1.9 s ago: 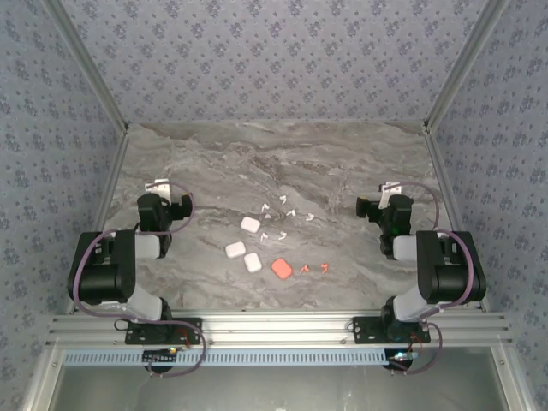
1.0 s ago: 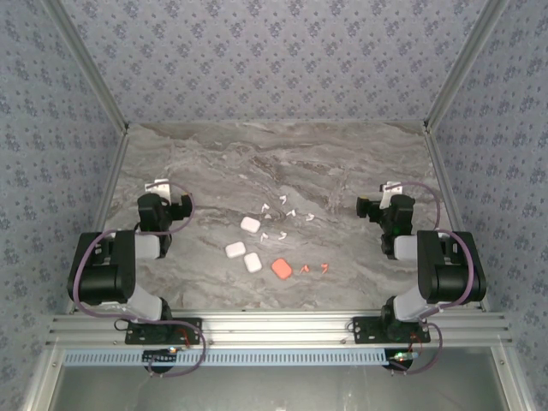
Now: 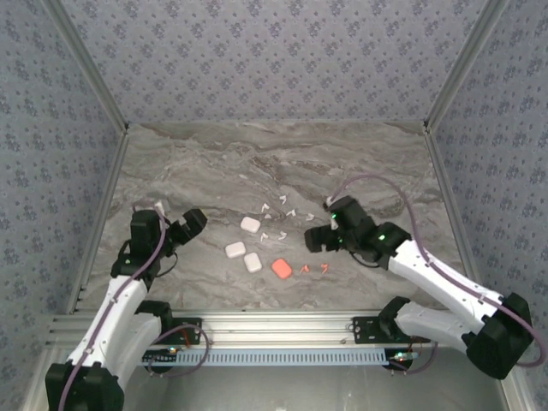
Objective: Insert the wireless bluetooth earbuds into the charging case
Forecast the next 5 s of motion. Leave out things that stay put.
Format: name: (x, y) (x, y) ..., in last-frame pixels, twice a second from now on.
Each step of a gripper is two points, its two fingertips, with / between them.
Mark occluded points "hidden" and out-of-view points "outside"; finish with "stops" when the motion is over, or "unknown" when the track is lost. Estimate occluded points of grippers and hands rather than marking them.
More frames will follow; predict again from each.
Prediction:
coral charging case: (282, 269) (282, 269) hidden hidden (284, 252) (291, 220) (292, 222) (292, 221) (294, 217) (291, 207) (289, 197)
robot's left gripper: (183, 230)/(202, 215) (189, 242)/(206, 226) (189, 243)/(206, 226) (190, 242)/(208, 226) (204, 225)/(220, 212) (250, 209)/(261, 207) (282, 218)/(291, 219) (290, 222)/(295, 223) (292, 221)/(294, 222) (286, 203)/(288, 204) (281, 188)/(283, 191)
robot's right gripper: (311, 236)/(339, 230) (281, 268)/(305, 255) (276, 276)/(295, 264) (278, 276)/(291, 267) (283, 258)/(294, 250) (291, 229)/(302, 217) (291, 230)/(301, 217) (292, 229)/(302, 216) (293, 231)/(310, 210) (305, 221)/(327, 198) (303, 196)/(319, 180)

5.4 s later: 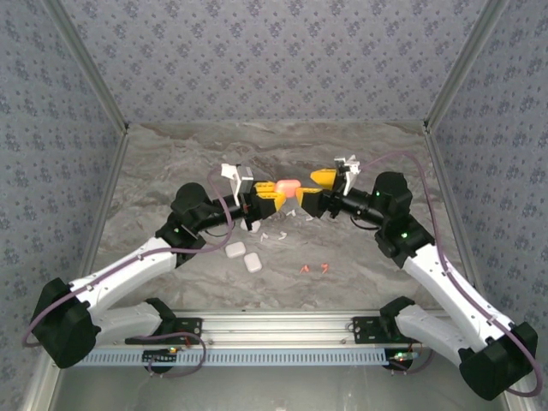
coral charging case: (287, 188) (285, 191) (284, 193) (274, 201) (271, 204) (272, 205) (273, 206) (273, 207) (273, 207) (279, 212) (284, 210)
coral earbud: (325, 268) (325, 268) (325, 268) (325, 268) (325, 268) (325, 268) hidden hidden hidden (320, 218) (309, 206)
robot's left gripper: (283, 190)/(284, 194) (282, 191)/(284, 195) (281, 193)/(283, 198) (267, 208)/(270, 213) (266, 209)/(268, 214) (266, 210)/(269, 215) (267, 212)/(269, 216) (267, 212)/(269, 217) (267, 213)/(269, 218) (274, 217)/(276, 221) (282, 216)/(284, 220)
robot's right gripper: (297, 190)/(311, 176) (294, 182)/(307, 169) (305, 184)/(318, 171) (324, 225)/(339, 228) (323, 260)/(335, 264) (322, 262)/(333, 265) (321, 265)/(331, 268) (323, 266)/(330, 268) (322, 261)/(328, 262) (320, 221)/(325, 219) (305, 203)/(309, 198)

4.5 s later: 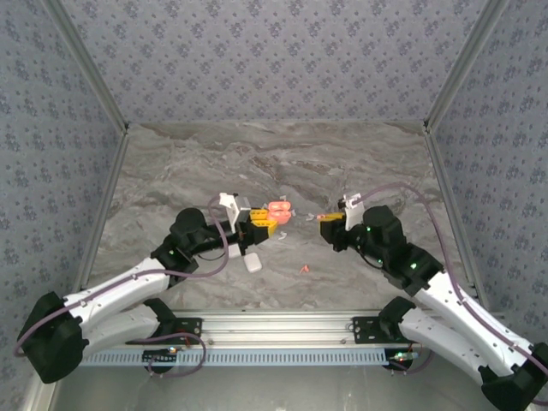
coral charging case: (279, 212) (284, 210) (287, 209) (288, 210) (289, 211) (289, 212) (286, 207) (268, 209) (262, 212) stops
coral earbud: (320, 218) (309, 206) (301, 202) (298, 204) (297, 207) (295, 211) (293, 208) (275, 209) (269, 212) stops
robot's left gripper: (274, 217)/(276, 221) (282, 216)/(284, 220) (282, 213)/(284, 217) (283, 214)/(285, 219) (283, 214)/(285, 219) (284, 216)/(286, 220) (282, 212)/(283, 217) (262, 214)/(265, 219) (255, 219)/(258, 223) stops
robot's right gripper: (320, 221)/(325, 218) (305, 203)/(309, 198) (300, 205)/(305, 200) (298, 206)/(302, 201) (296, 212)/(300, 206) (295, 215)/(300, 207) (303, 204)/(315, 191) (314, 237)/(326, 236) (306, 261)/(318, 260) (301, 267)/(311, 265) (301, 269)/(309, 268)

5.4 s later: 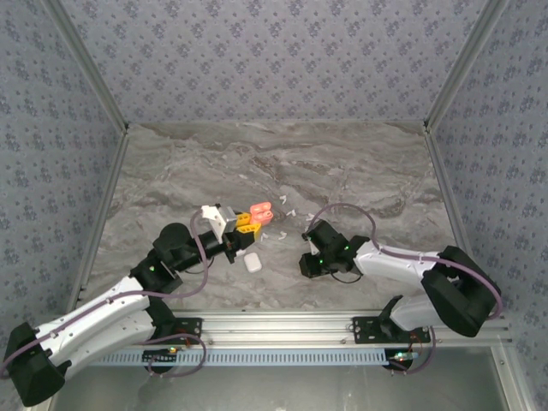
coral charging case: (261, 214) (267, 216) (274, 217) (275, 217) (276, 218) (276, 217) (276, 216) (276, 216) (276, 215) (276, 213) (247, 198)
coral earbud: (268, 215) (273, 217) (279, 218) hidden hidden hidden hidden hidden hidden hidden hidden
coral earbud: hidden hidden (292, 209) (279, 212) (275, 215) (273, 218) hidden hidden hidden hidden hidden
robot's left gripper: (257, 220)/(260, 224) (262, 221)/(264, 225) (271, 222)/(273, 225) (272, 221)/(275, 225) (273, 222)/(275, 226) (273, 222)/(275, 226) (273, 219)/(276, 223) (273, 218)/(276, 222) (274, 219)/(276, 223) (273, 219)/(275, 223) (244, 196)/(247, 197)
robot's right gripper: (303, 268)/(308, 267) (305, 229)/(310, 227) (290, 209)/(295, 204) (280, 213)/(284, 208) (274, 216)/(278, 211) (272, 217)/(281, 204) (291, 202)/(310, 185) (272, 211)/(285, 198) (274, 212)/(284, 201) (280, 215)/(291, 203) (306, 203)/(328, 196)

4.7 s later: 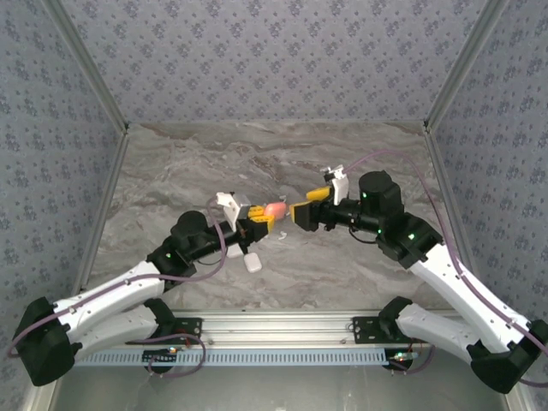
coral charging case: (275, 212) (228, 189) (230, 191) (231, 195) stops
white charging case: (253, 263) (253, 263) (253, 263) (253, 263) (253, 263) (253, 263) hidden hidden hidden hidden (282, 215)
robot's left gripper: (270, 213)/(273, 216) (226, 192)/(229, 192) (228, 193)/(231, 192) (229, 196)/(232, 194) (221, 196)/(232, 189) (201, 178)/(218, 172) (171, 193)/(194, 184) (170, 196)/(193, 186) (170, 198)/(193, 188) (189, 195)/(207, 189) (241, 205)/(250, 209)
robot's right gripper: (291, 208)/(307, 197) (309, 206)/(332, 200) (311, 212)/(334, 207) (312, 214)/(335, 209) (315, 219)/(339, 216) (285, 251)/(309, 244) (244, 266)/(266, 254) (246, 270)/(264, 260) (250, 268)/(262, 261) (266, 244)/(277, 236) (287, 219)/(297, 207)

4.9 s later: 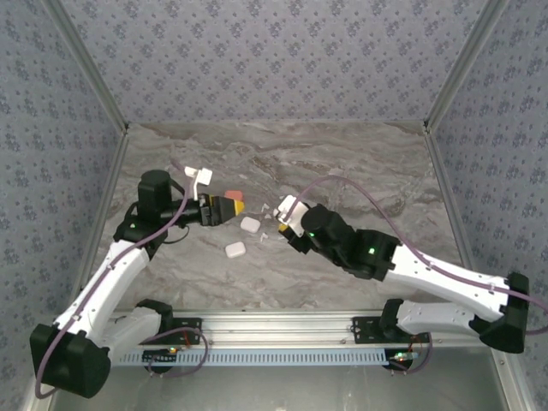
white charging case: (281, 215) (287, 214) (286, 211) (285, 209) (283, 206) (283, 205) (282, 204) (279, 205) (272, 207) (268, 209) (265, 211)
robot's left gripper: (232, 203)/(242, 205) (267, 213)/(275, 219) (283, 215)/(287, 219) (285, 215)/(287, 216) (280, 210)/(282, 212) (280, 208)/(281, 212) (279, 207)/(280, 211) (278, 210)/(280, 214) (268, 212)/(270, 216) (266, 215)/(268, 219) (262, 216)/(264, 220)
robot's right gripper: (284, 222)/(293, 211) (288, 219)/(296, 206) (286, 221)/(294, 208) (286, 227)/(302, 203) (301, 215)/(324, 192) (292, 207)/(312, 188) (291, 201)/(312, 183) (298, 192)/(320, 177) (313, 193)/(334, 193) (313, 211)/(328, 212) (305, 211)/(317, 212)

